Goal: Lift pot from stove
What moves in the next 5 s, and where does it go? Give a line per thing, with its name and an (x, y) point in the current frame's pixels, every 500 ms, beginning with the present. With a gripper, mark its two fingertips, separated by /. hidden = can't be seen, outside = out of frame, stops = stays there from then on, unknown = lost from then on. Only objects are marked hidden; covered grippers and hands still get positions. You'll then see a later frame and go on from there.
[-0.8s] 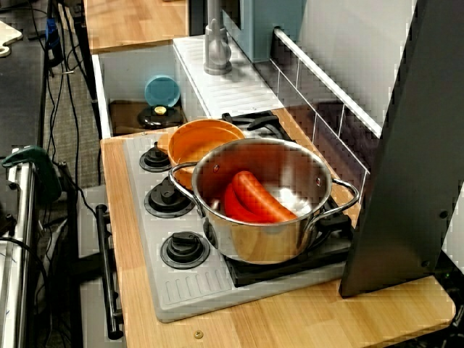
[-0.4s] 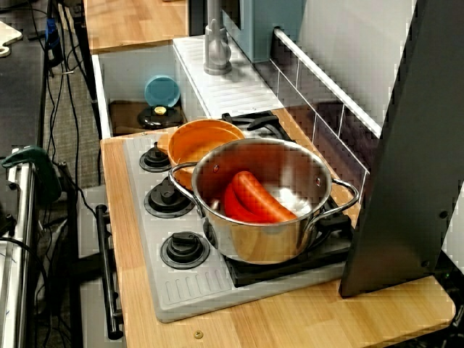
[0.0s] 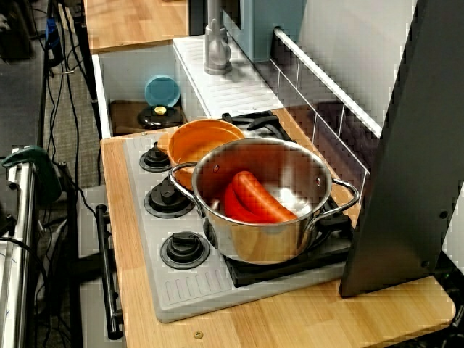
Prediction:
black robot gripper: (17, 58)/(14, 37) (80, 72)/(76, 49) (128, 82)/(122, 56) (150, 77)/(144, 52) (181, 81)/(173, 56) (182, 81)/(174, 56) (183, 81)/(175, 55) (211, 100)/(202, 74) (223, 112)/(214, 85) (227, 118)/(219, 92) (227, 123)/(219, 97)

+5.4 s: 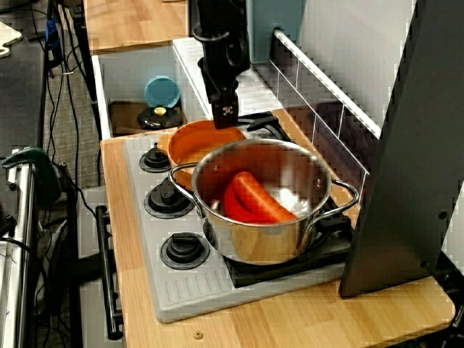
orange plastic pot: (207, 154) (209, 154) (209, 154) (210, 153) (214, 152) (218, 146) (223, 122) (221, 104) (219, 89) (216, 77) (215, 63)
black robot gripper: (226, 127)/(219, 101) (224, 134)/(218, 110) (219, 141)/(214, 117) (223, 153)/(220, 133) (220, 151)/(220, 144) (218, 142)/(218, 137) (220, 115)/(220, 111) (219, 98)/(219, 94) (217, 84)/(217, 80) (214, 74)/(214, 69) (214, 62)/(214, 57)

